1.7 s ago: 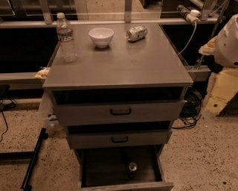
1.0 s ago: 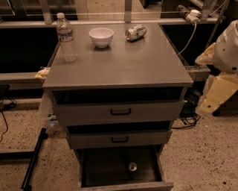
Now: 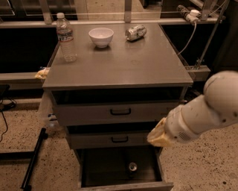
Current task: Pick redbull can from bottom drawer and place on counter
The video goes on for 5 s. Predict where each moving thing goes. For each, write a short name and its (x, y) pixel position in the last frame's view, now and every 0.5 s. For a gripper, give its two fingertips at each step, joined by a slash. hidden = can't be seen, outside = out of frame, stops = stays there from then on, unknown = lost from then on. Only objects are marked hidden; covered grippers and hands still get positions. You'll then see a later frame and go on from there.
robot gripper: (148, 138)/(148, 141) (149, 144)/(150, 147) (151, 149)/(152, 153) (153, 155)/(153, 158) (154, 160)/(155, 163) (155, 163)/(156, 166) (153, 164)/(154, 167) (151, 167)/(152, 170) (151, 167)/(151, 170) (150, 166)/(150, 169) (147, 164)/(147, 167)

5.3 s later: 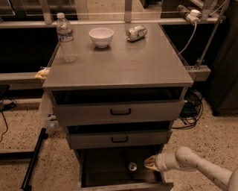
Red Bull can: (132, 170) (132, 170) (132, 170) (132, 170) (132, 170) (132, 170) (132, 170) (134, 169) (136, 169) (142, 163) (148, 156)
robot gripper: (144, 162)/(145, 165) (142, 159)/(142, 168) (142, 152)/(141, 175) (140, 149)/(140, 177) (136, 151)/(135, 174) (133, 153)/(133, 176) (130, 159)/(130, 176) (131, 161)/(131, 172) (133, 161)/(133, 173) (139, 154)/(139, 167) (144, 148)/(145, 161)

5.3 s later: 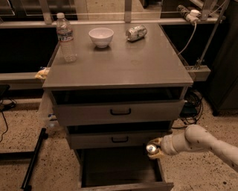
Red Bull can: (151, 152) (151, 150) (149, 145) (148, 140) (147, 136) (147, 132) (149, 117) (152, 101) (151, 86) (149, 68) (148, 61)
robot gripper: (148, 143)/(149, 157) (147, 141)/(148, 155) (145, 135)/(146, 150) (143, 129)/(144, 145) (142, 123)/(141, 140) (142, 119)/(141, 135) (144, 102)/(142, 119) (147, 85)/(145, 103) (148, 69)/(144, 87) (147, 52)/(142, 69) (147, 46)/(141, 61)

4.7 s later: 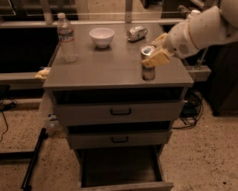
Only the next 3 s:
robot gripper: (147, 47)/(141, 63) (147, 46)/(141, 59) (147, 46)/(141, 56) (147, 45)/(141, 54) (147, 46)/(142, 55) (147, 47)/(142, 56) (148, 45)/(141, 59)

